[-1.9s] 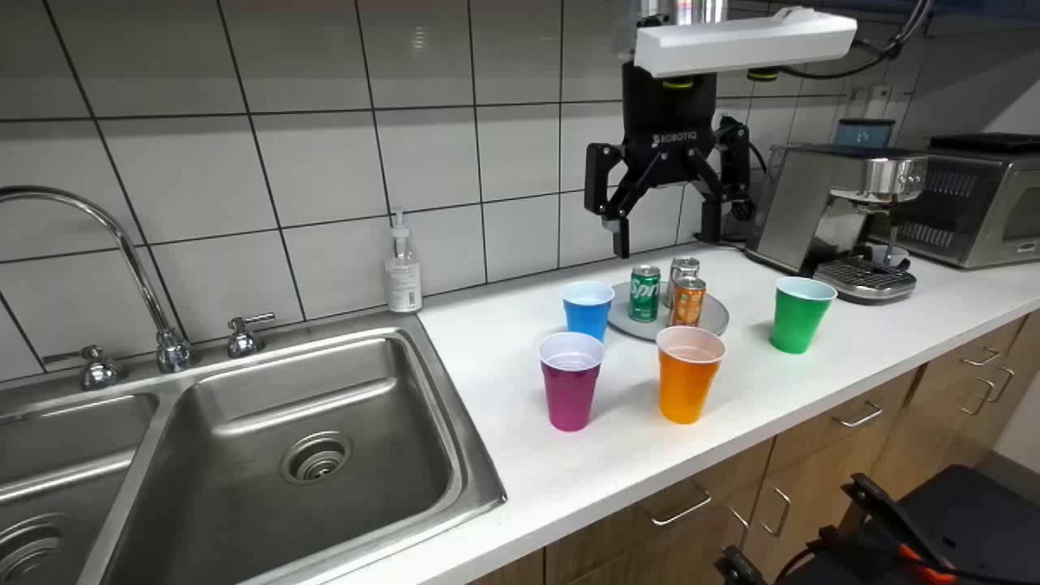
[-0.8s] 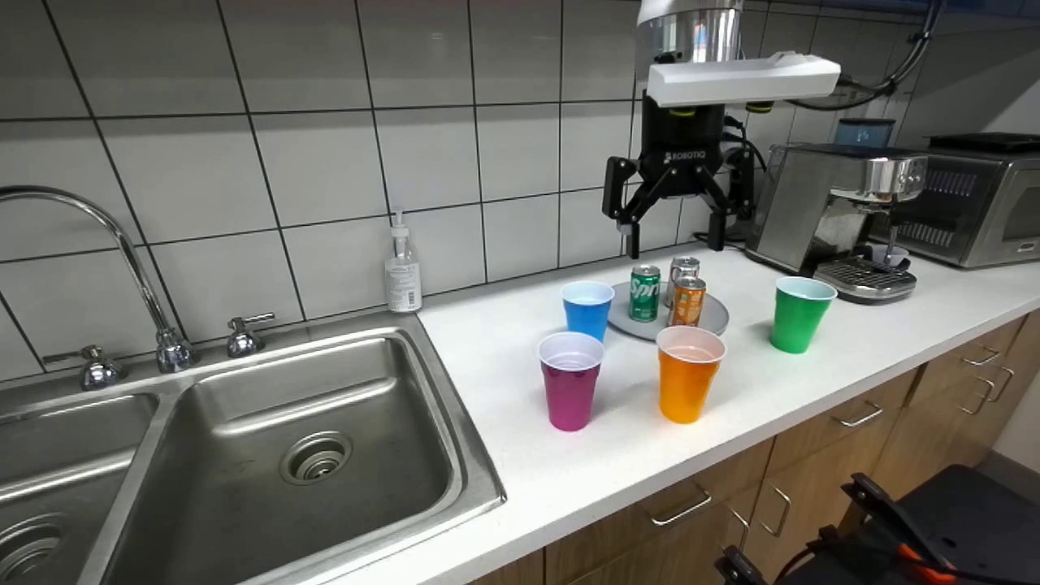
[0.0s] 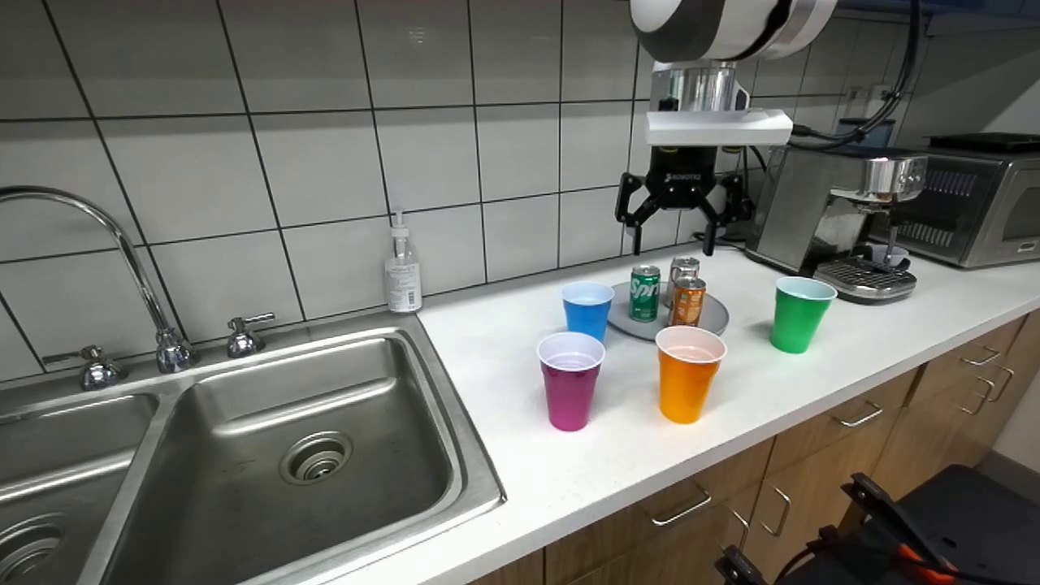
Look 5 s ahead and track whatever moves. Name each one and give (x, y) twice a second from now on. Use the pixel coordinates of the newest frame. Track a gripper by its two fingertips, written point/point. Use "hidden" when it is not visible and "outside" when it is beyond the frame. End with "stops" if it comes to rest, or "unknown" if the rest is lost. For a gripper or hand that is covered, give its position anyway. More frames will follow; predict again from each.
gripper: (704, 253)/(639, 254) (704, 256)/(643, 257) (714, 262)/(656, 261) (718, 267)/(663, 267) (719, 278)/(667, 277) (714, 286)/(665, 286) (711, 294)/(666, 295) (703, 295)/(671, 295) (703, 294)/(670, 295) (702, 288)/(669, 288) (714, 290)/(678, 291)

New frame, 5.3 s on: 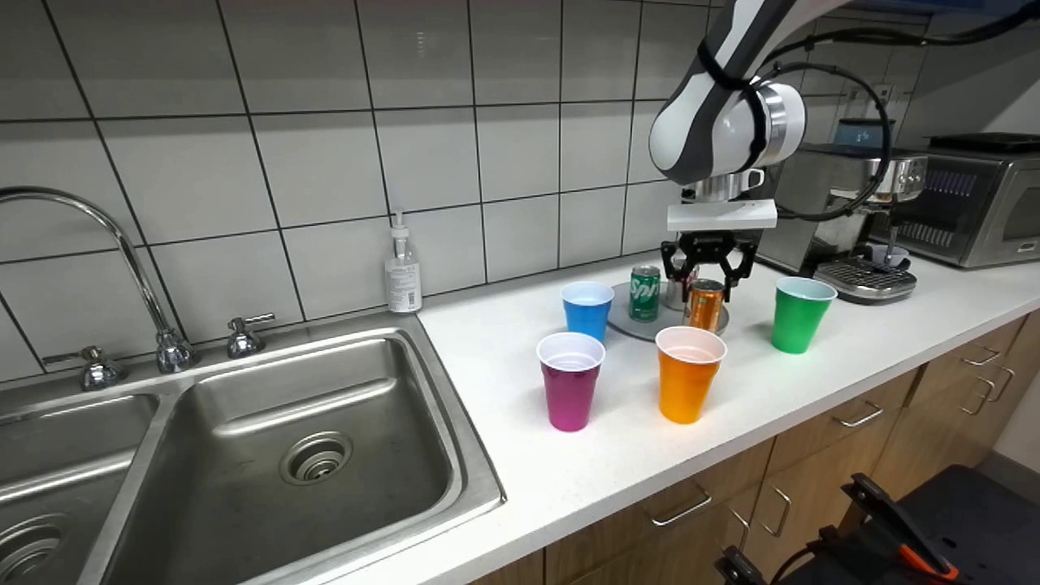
orange soda can: (704, 310) (714, 329) (721, 338) stops
gripper: (724, 299)/(687, 300) (735, 317)/(697, 319) (741, 322)/(704, 326) (748, 320)/(699, 326) (746, 297)/(691, 304) (733, 270)/(678, 273) (718, 259)/(665, 261) (717, 259)/(664, 261) (716, 262)/(663, 264) (698, 267)/(648, 266) (681, 270)/(634, 268)

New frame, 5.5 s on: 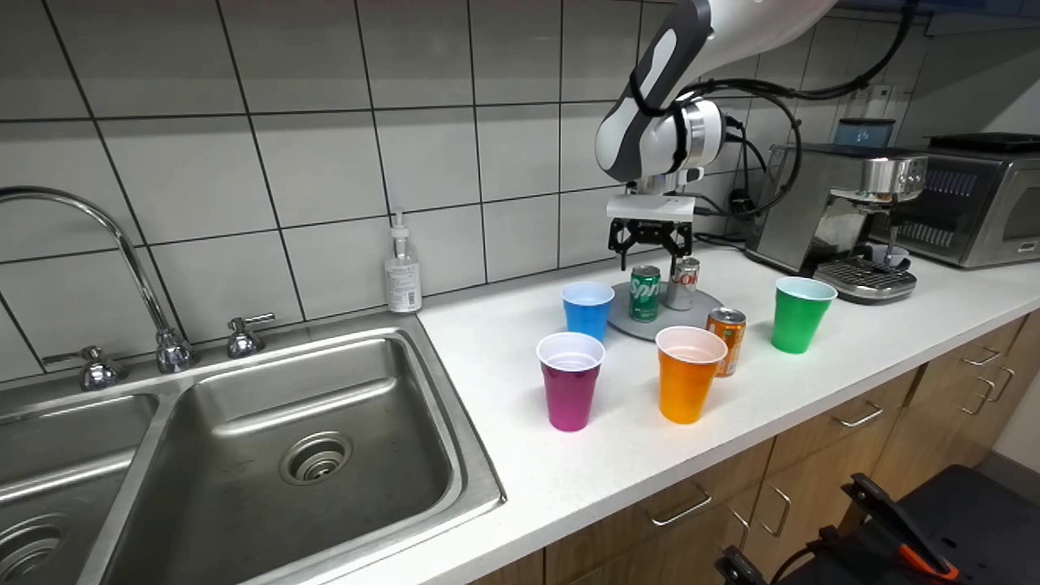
green Sprite can: (644, 292) (644, 292) (644, 292) (643, 292) (630, 289) (606, 282) (585, 282) (575, 290) stops
gripper: (671, 273)/(626, 270) (668, 277)/(623, 275) (661, 283)/(630, 281) (660, 282)/(631, 280) (648, 276)/(619, 274) (622, 269)/(593, 268) (599, 270)/(570, 269) (588, 280)/(560, 280) (593, 275)/(554, 275) (609, 263)/(567, 263) (636, 255)/(594, 255)

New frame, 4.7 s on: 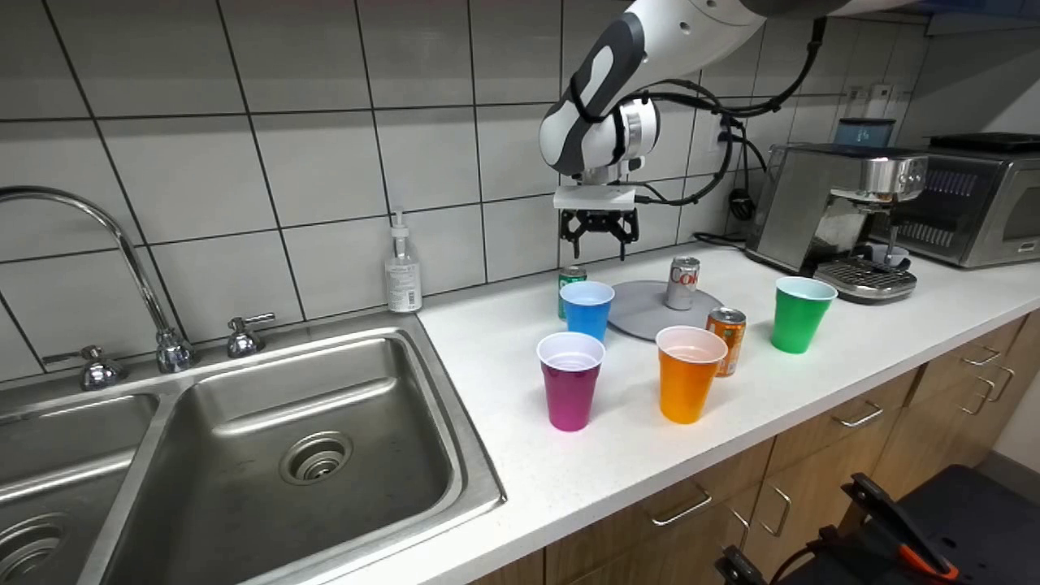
gripper: (621, 258)/(579, 258) (648, 253)/(605, 252) (673, 251)/(630, 250) (682, 249)/(639, 247) (682, 250)/(639, 248) (686, 252)/(645, 248) (696, 254)/(657, 248) (701, 262)/(664, 254) (697, 272)/(664, 265) stops

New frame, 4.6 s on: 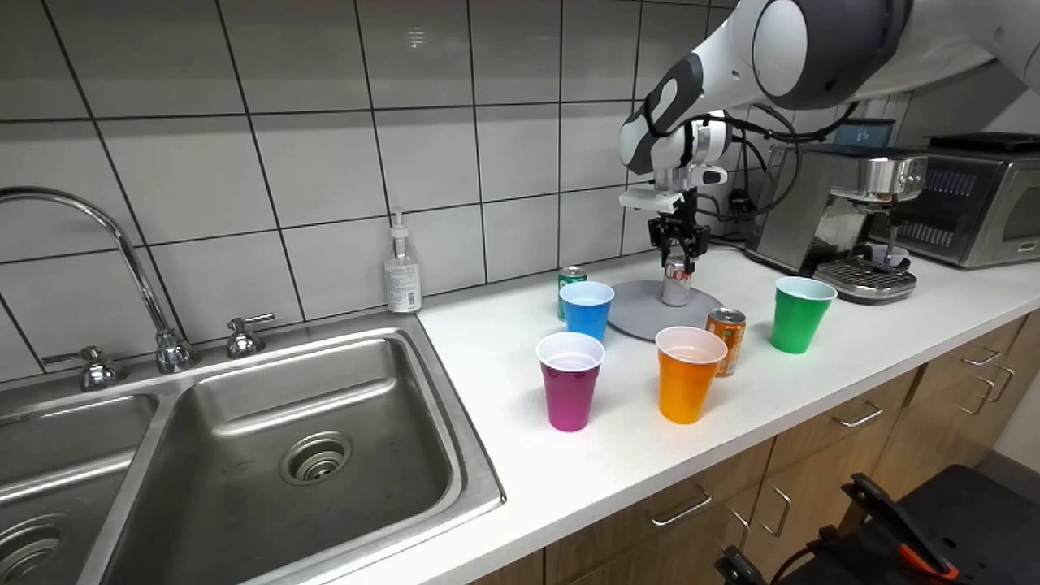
silver Diet Coke can: (678, 280) (684, 271) (694, 263) (709, 262) (716, 267) stops
gripper: (691, 273)/(668, 267) (694, 268)/(672, 263) (708, 255)/(688, 249) (723, 254)/(705, 247) (731, 261)/(712, 254) (731, 264)/(712, 257) (734, 262)/(709, 252) (731, 255)/(704, 245) (719, 248)/(691, 237) (718, 246)/(687, 236) (727, 250)/(693, 240)

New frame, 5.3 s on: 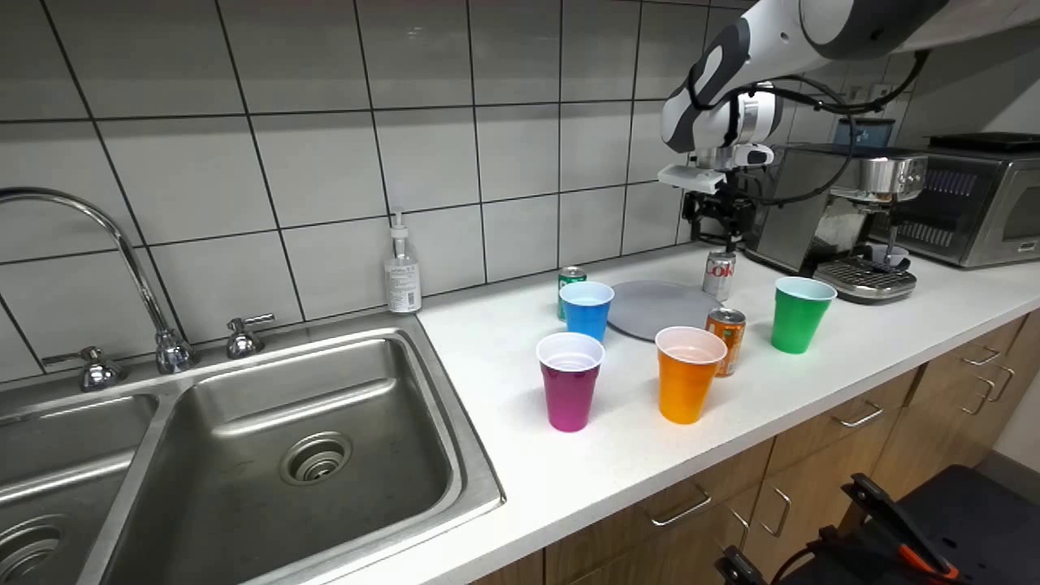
gripper: (731, 252)/(697, 241) (742, 252)/(705, 241) (760, 253)/(719, 242) (778, 257)/(735, 246) (792, 266)/(746, 255) (799, 277)/(751, 268) (796, 286)/(748, 277) (795, 288)/(747, 279) (795, 288)/(747, 279) (795, 293)/(747, 284) (782, 295)/(755, 289)

